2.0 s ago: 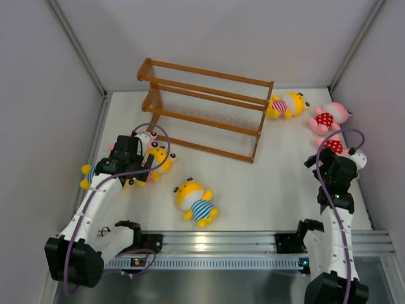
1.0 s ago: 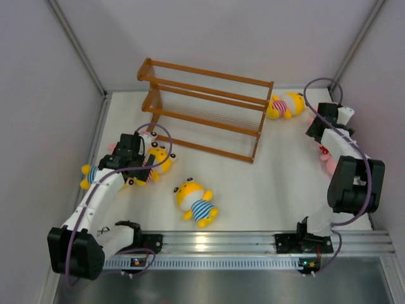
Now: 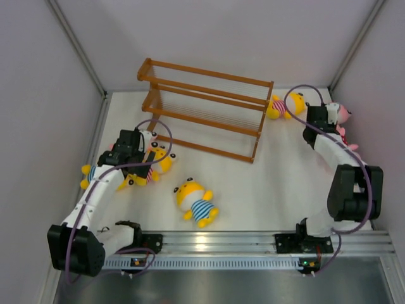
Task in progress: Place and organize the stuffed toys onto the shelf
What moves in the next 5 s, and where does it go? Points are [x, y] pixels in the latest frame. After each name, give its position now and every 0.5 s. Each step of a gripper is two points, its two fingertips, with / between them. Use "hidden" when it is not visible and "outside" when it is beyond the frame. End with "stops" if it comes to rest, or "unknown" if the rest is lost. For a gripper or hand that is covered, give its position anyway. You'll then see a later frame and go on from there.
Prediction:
pink plush toy in red polka-dot dress: [338, 143] [294, 126] [231, 131] [206, 119] [226, 113] [231, 110] stops
pink plush toy in red polka-dot dress: [330, 118] [330, 118] [330, 118] [330, 118] [330, 118] [330, 118] [330, 118] hidden [330, 118] [331, 117] [331, 133]
robot's left gripper: [120, 164]/[141, 172] [127, 153]/[149, 162] [127, 155]/[148, 163] [127, 155]/[148, 164] [128, 156]/[149, 165] [128, 156]/[149, 165] [126, 156]/[147, 165] [125, 158]/[146, 167] [127, 159]/[148, 169] [137, 159]/[155, 171] [147, 151]/[162, 164]
robot's right gripper: [330, 142]/[331, 143] [290, 131]/[290, 131] [239, 145]/[239, 144] [213, 130]/[213, 130] [232, 125]/[232, 124] [237, 131]/[237, 117] [240, 140]/[249, 112] [276, 118]/[300, 113] [333, 96]/[348, 108] [332, 107]/[342, 113] [339, 126]/[339, 127]

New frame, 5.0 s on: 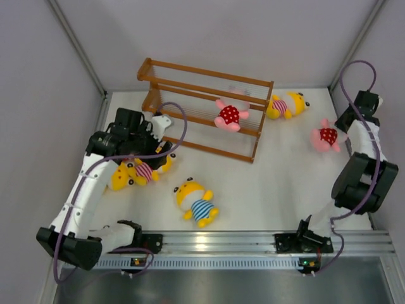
pink plush toy in red polka-dot dress: [331, 135] [302, 138] [282, 153] [271, 151] [209, 148] [185, 123] [191, 106] [194, 103] [191, 101] [187, 102] [180, 104]
robot's left gripper: [152, 149]/[166, 163] [224, 145]/[224, 174] [267, 160]/[257, 189] [276, 169]/[276, 169] [199, 156]/[199, 157] [180, 130]/[180, 131] [191, 112]/[191, 113] [192, 109]/[192, 110] [187, 106]/[187, 117] [182, 102]/[186, 122] [178, 103]/[187, 124]
robot's right gripper: [340, 126]/[340, 127] [305, 125]/[306, 126] [288, 138]/[288, 138] [285, 138]/[288, 139] [285, 140]/[306, 141] [280, 141]/[300, 141] [276, 140]/[297, 138] [273, 138]/[293, 136] stops

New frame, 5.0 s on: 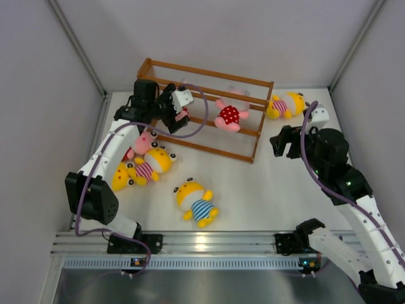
pink plush toy in red polka-dot dress: [232, 110] [232, 110] [232, 110] [232, 110] [232, 110] [232, 110] [234, 111] [240, 114] [238, 113] stops
pink plush toy in red polka-dot dress: [180, 105] [177, 105] [177, 104] [178, 103] [179, 101] [187, 104] [205, 106] [217, 107] [212, 105] [203, 101] [203, 100]
robot's left gripper: [178, 103]/[187, 123] [169, 93]/[185, 108] [173, 99]/[191, 114] [172, 102]/[189, 114] [179, 111]/[179, 111] [191, 114]/[191, 114] [203, 116]/[203, 116] [218, 117]/[218, 117] [207, 114]/[207, 114] [202, 113]/[202, 113] [199, 105]/[207, 121]

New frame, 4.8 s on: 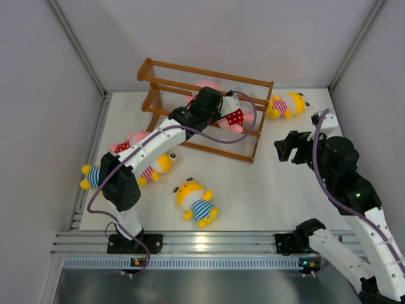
pink plush toy in red polka-dot dress: [134, 146] [134, 146] [134, 146] [134, 146] [134, 146] [134, 146] [134, 146] [136, 145] [138, 140] [135, 123] [140, 115]
robot's left gripper: [201, 107]/[205, 116] [192, 103]/[204, 124] [142, 100]/[162, 115] [99, 144]/[117, 150] [98, 145]/[113, 148] [98, 149]/[112, 148] [106, 155]/[119, 153] [117, 157]/[118, 156] [120, 146]/[120, 146] [119, 127]/[119, 127] [132, 114]/[132, 114]
robot's right gripper: [276, 141]/[296, 139] [275, 142]/[296, 139] [273, 148]/[292, 145] [264, 155]/[283, 150] [263, 157]/[281, 151] [259, 150]/[275, 145] [260, 144]/[276, 142] [261, 145]/[277, 143] [262, 144]/[278, 142] [266, 143]/[282, 141] [267, 143]/[283, 140]

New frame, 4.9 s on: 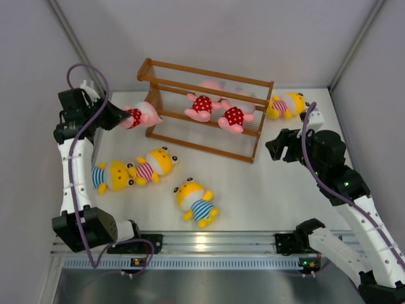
pink plush toy in red polka-dot dress: [140, 116] [144, 112] [144, 98] [160, 101] [169, 99] [174, 98] [181, 99] [179, 100] [178, 100] [177, 100] [170, 98]
robot's left gripper: [129, 115]/[129, 115] [133, 108]/[133, 108] [131, 100]/[131, 100] [147, 110]/[147, 110] [158, 108]/[158, 108] [166, 110]/[166, 109] [172, 114]/[176, 111] [155, 105]/[169, 101] [151, 108]/[166, 105] [161, 107]/[161, 107] [150, 103]/[150, 103]

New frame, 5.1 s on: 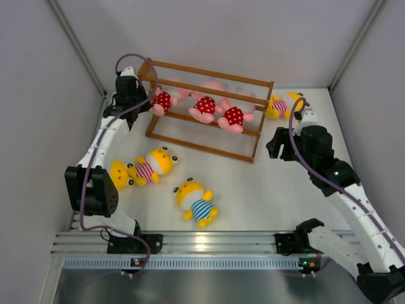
yellow plush toy in pink-striped shirt: [287, 106] [287, 106] [287, 106] [287, 106] [287, 106] [287, 106] [287, 106] [295, 92] [279, 78] [236, 75] [234, 78]
robot's left gripper: [148, 102]/[148, 102] [150, 101]/[150, 101] [142, 100]/[142, 100] [152, 103]/[154, 102] [141, 107]/[154, 100] [130, 105]/[151, 102] [128, 117]/[149, 121] [132, 123]/[151, 129] [132, 134]/[151, 141] [132, 141]/[151, 148] [132, 142]/[151, 149]
robot's right gripper: [268, 144]/[285, 144] [268, 144]/[285, 145] [268, 144]/[286, 145] [268, 144]/[286, 145] [281, 139]/[299, 144] [299, 117]/[310, 128] [295, 101]/[306, 110] [300, 104]/[301, 105] [317, 30]/[317, 30] [243, 63]/[243, 63] [245, 70]/[245, 70]

